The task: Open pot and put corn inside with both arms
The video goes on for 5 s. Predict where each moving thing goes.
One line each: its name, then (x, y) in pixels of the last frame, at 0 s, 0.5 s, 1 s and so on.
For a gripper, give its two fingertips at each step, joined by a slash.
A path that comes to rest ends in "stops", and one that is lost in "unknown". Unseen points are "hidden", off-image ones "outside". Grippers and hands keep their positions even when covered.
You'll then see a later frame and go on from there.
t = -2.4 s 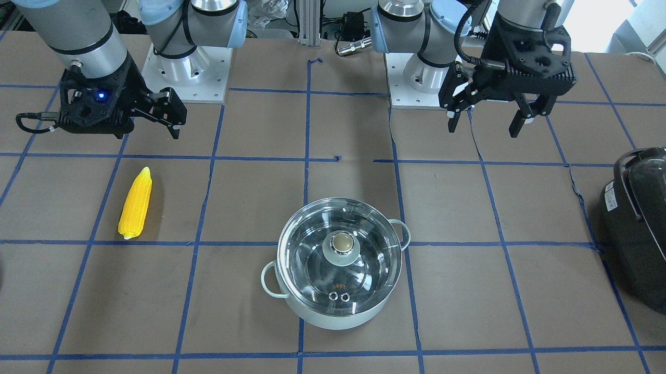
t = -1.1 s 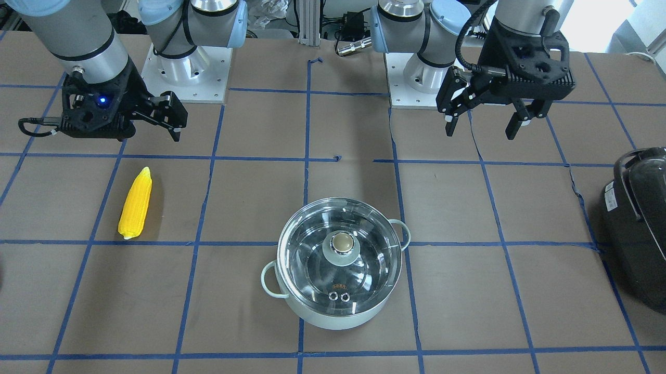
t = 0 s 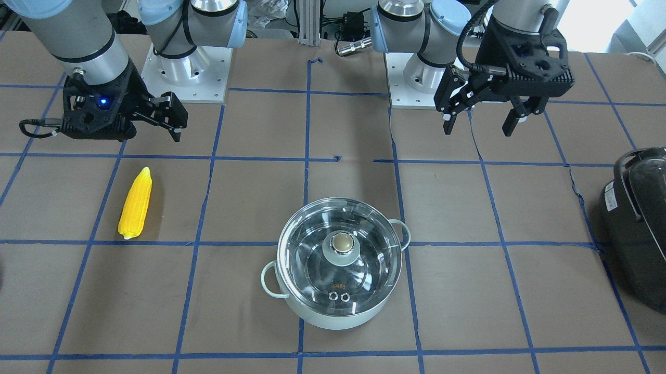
glass pot lid: (339, 255) (339, 255) (339, 255) (339, 255) (339, 255) (339, 255) (339, 255) (339, 255) (339, 255) (340, 255) (355, 257)
robot's left gripper: (502, 135)/(448, 133) (500, 136)/(446, 134) (483, 151)/(432, 150) (429, 201)/(378, 202) (393, 230)/(343, 234) (370, 245)/(323, 247) (359, 249)/(313, 251) (361, 241)/(318, 242) (355, 247)/(321, 247) (352, 246)/(326, 247) (357, 245)/(332, 246)
robot's right gripper: (177, 138)/(126, 137) (177, 138)/(126, 138) (175, 138)/(125, 138) (169, 147)/(120, 146) (148, 175)/(103, 171) (154, 196)/(114, 192) (158, 204)/(120, 201) (158, 209)/(121, 205) (152, 213)/(127, 211) (140, 221)/(122, 219) (139, 224)/(121, 220)

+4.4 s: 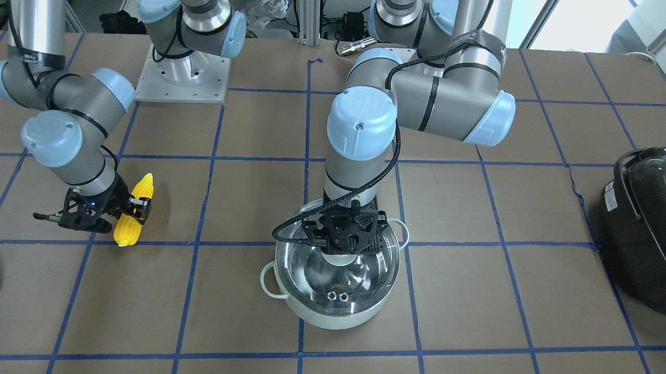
yellow corn cob: (133, 211) (144, 211) (175, 216) (241, 230) (307, 244) (337, 253) (340, 256) (341, 262) stops
glass pot lid: (338, 255) (353, 256) (384, 257) (446, 256) (509, 255) (527, 257) (513, 260) (515, 260) (517, 260) stops
robot's left gripper: (354, 247)/(324, 247) (354, 246)/(328, 246) (408, 233)/(381, 234) (521, 213)/(494, 215) (565, 236)/(540, 236) (540, 258)/(518, 256) (529, 257)/(508, 255) (533, 256)/(513, 256) (533, 256)/(514, 256) (537, 254)/(518, 254) (545, 256)/(517, 256)
robot's right gripper: (142, 219)/(124, 217) (135, 224)/(117, 220) (181, 222)/(164, 218) (266, 236)/(249, 233) (330, 252)/(313, 251) (339, 258)/(322, 258) (350, 258)/(322, 259) (345, 233)/(298, 232) (264, 226)/(212, 221) (179, 185)/(128, 180) (166, 144)/(115, 138)

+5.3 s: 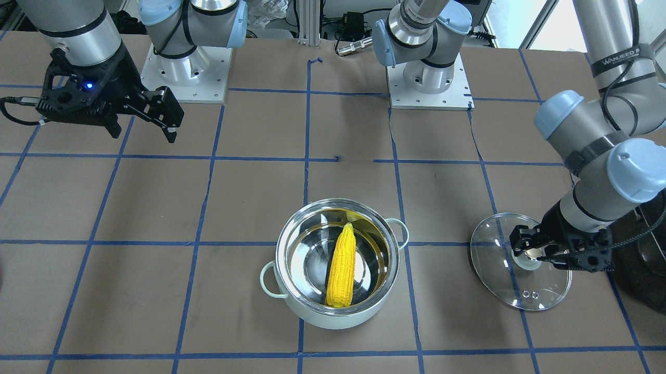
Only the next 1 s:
robot's left gripper: (544, 254)/(514, 254) (511, 201)/(476, 201) (476, 138)/(429, 138)

